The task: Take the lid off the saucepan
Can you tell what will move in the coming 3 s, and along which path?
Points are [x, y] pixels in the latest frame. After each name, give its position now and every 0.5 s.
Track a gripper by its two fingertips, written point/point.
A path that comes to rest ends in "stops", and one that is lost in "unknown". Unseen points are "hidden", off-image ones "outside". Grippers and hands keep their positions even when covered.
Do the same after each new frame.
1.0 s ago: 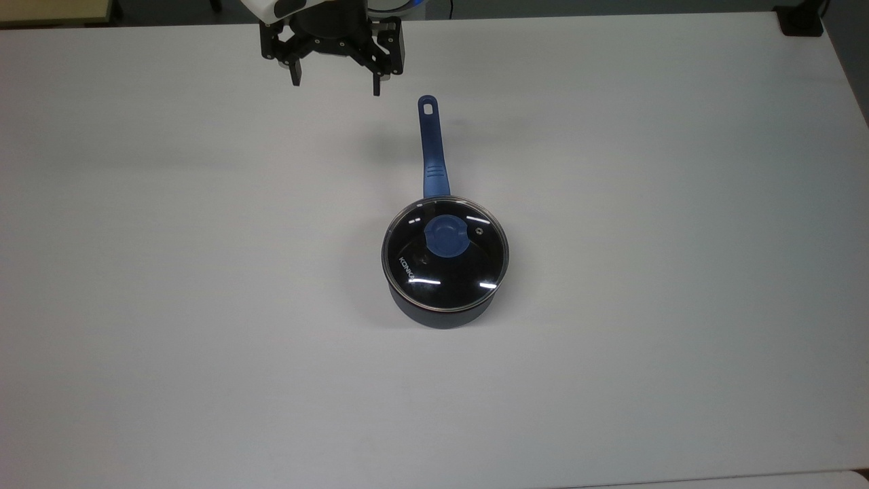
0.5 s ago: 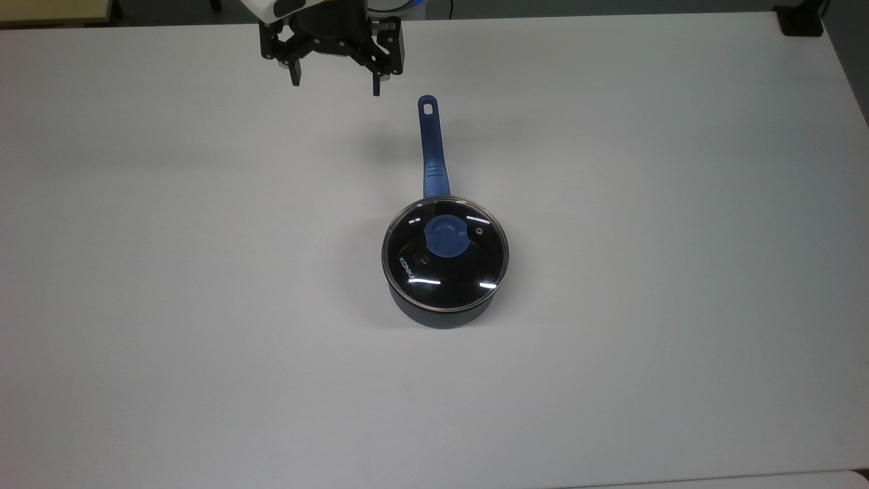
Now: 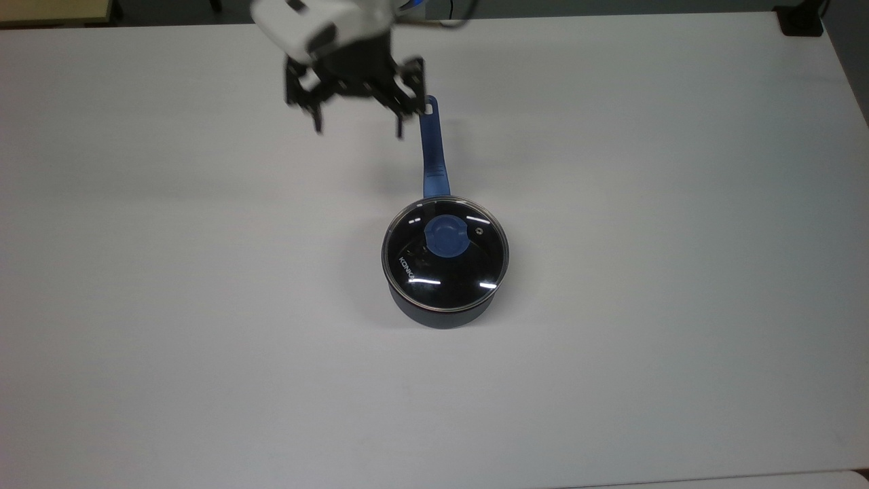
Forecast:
glass lid with blue knob: [445, 253] [445, 253] [445, 253] [448, 254] [402, 241] [312, 222] [280, 239]
black robot gripper: [319, 132]/[399, 137] [397, 215]/[471, 211] [418, 243]/[486, 238] [424, 246]/[477, 241] [377, 230]/[427, 228] [284, 213]/[332, 216] [253, 231]/[299, 235]

